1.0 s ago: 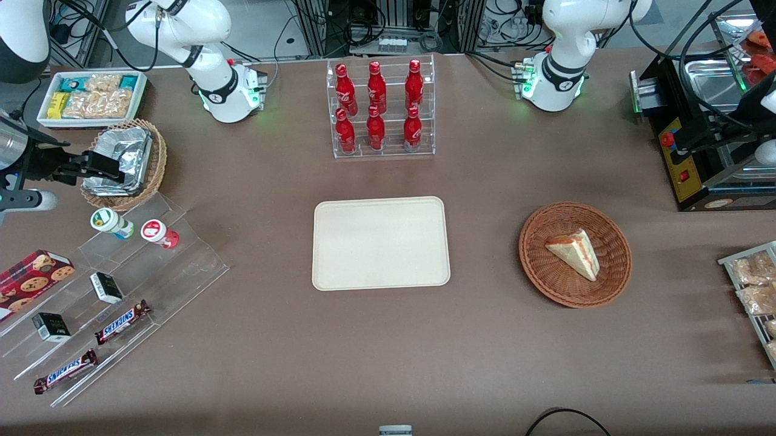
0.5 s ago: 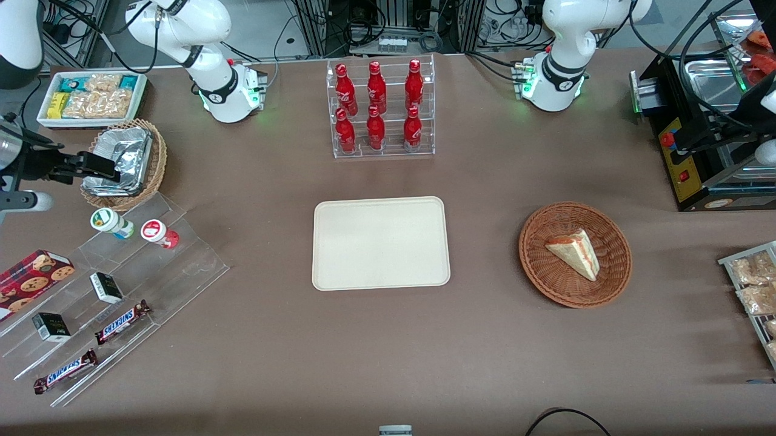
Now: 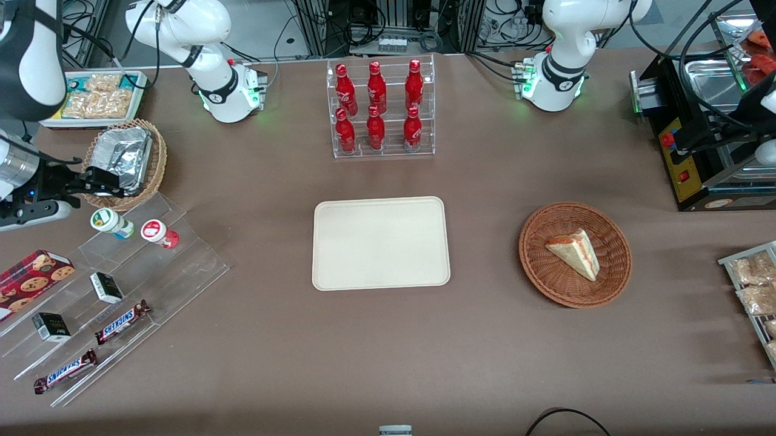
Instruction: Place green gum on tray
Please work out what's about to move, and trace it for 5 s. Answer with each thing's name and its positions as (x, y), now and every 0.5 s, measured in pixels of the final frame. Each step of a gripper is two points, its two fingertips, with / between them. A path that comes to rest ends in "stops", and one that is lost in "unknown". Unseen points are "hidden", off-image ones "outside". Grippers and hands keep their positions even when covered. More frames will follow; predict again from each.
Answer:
green and white gum bottle: (112, 223) (112, 223) (112, 223) (112, 223) (112, 223) (112, 223) (112, 223) (105, 221) (98, 219) (117, 215) (195, 205)
gripper: (80, 205)/(120, 195) (70, 227)/(108, 208) (80, 233)/(115, 211) (83, 234)/(118, 212) (87, 235)/(121, 214) (88, 236)/(122, 215) (88, 234)/(121, 213) (98, 231)/(120, 217) (87, 228)/(108, 214) (96, 223)/(118, 207) (178, 208)/(201, 195)

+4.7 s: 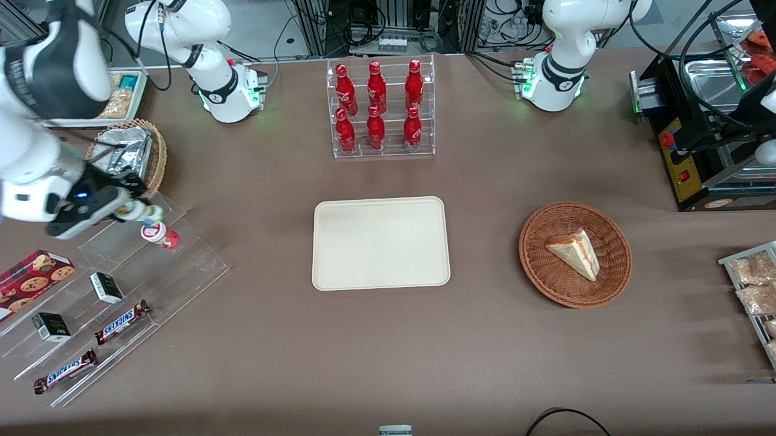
green and white gum bottle: (141, 212) (232, 200) hidden hidden hidden hidden hidden hidden (381, 225) stops
gripper: (126, 218)/(149, 203) (217, 200)/(241, 189) (301, 202)/(325, 197) (348, 221)/(369, 219) (364, 230)/(384, 228) (369, 229)/(389, 228) (367, 228)/(397, 226) (348, 229)/(382, 229) (251, 191)/(291, 192) (151, 171)/(192, 167) (98, 170)/(139, 168)

